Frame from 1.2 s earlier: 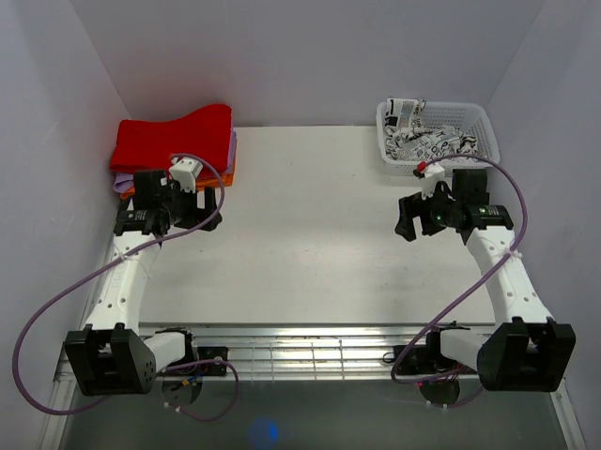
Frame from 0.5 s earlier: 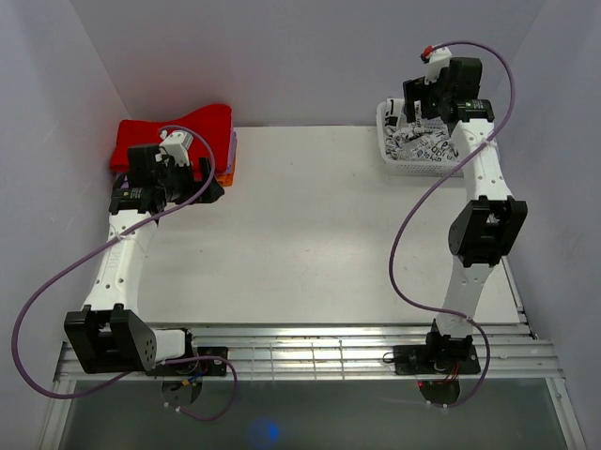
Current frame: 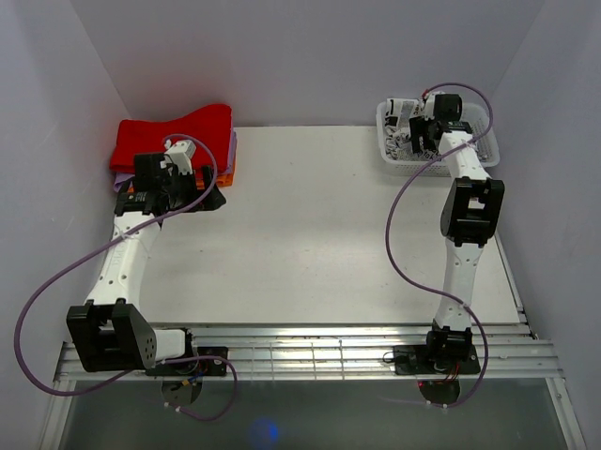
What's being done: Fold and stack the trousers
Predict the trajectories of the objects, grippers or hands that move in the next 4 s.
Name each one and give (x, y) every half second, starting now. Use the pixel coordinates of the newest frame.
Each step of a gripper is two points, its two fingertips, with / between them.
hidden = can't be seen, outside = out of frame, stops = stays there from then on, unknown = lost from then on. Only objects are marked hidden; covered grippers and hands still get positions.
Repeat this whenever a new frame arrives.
newspaper-print trousers: (424, 135) (424, 135) (427, 119) (461, 93) (429, 165) (367, 238) (361, 240) (349, 247) (326, 260)
white plastic basket: (438, 138) (438, 138) (434, 139) (432, 143) (429, 149) (428, 153) (432, 150) (436, 146) (438, 145)
robot's left gripper: (198, 201)/(224, 200) (196, 200)/(223, 198) (195, 196)/(221, 195) (191, 189)/(219, 188) (197, 187)/(224, 188) (223, 188)/(243, 189) (298, 177)/(318, 186) (315, 222)/(316, 223) (263, 235)/(274, 248)
robot's right gripper: (418, 148)/(444, 144) (422, 153)/(433, 152) (451, 78)/(454, 78) outside (425, 77)/(428, 75) (355, 171)/(375, 159) (379, 183)/(395, 175) (387, 174)/(405, 165) (375, 181)/(394, 168)

